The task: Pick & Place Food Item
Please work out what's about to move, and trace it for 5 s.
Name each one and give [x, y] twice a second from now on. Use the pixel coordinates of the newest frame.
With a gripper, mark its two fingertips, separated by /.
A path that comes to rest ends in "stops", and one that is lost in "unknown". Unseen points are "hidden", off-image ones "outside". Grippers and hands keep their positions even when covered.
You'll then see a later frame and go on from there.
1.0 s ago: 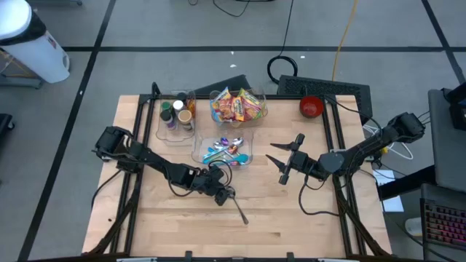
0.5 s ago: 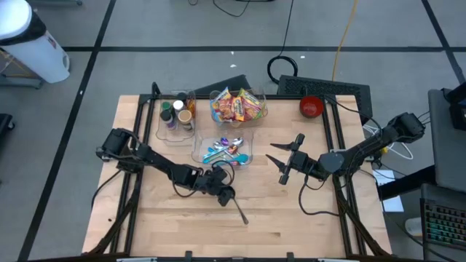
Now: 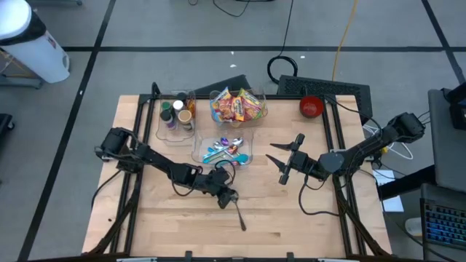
metal spoon: [239, 211] [240, 186] [241, 159] [240, 159] [239, 158] [238, 155] [232, 154] stops
robot's left gripper: [233, 193]/[233, 193] [234, 169]/[234, 169] [230, 146]/[230, 146] [230, 146]/[230, 146] [230, 146]/[230, 146] [222, 145]/[223, 150] [206, 141]/[207, 144] [204, 141]/[205, 143] [182, 146]/[182, 149] [184, 150]/[184, 152] [179, 149]/[179, 151]
robot's right gripper: [266, 153]/[270, 144] [265, 159]/[267, 149] [254, 160]/[256, 149] [239, 165]/[241, 156] [240, 161]/[240, 161] [240, 157]/[240, 156] [233, 149]/[233, 149] [233, 152]/[235, 145] [272, 144]/[274, 133] [293, 147]/[294, 136] [299, 145]/[301, 134]

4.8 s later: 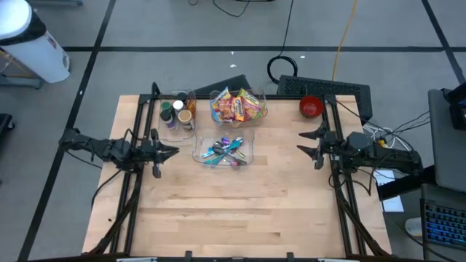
robot's right gripper: [300, 144]/[302, 133] [295, 147]/[296, 137] [292, 151]/[293, 141] stops

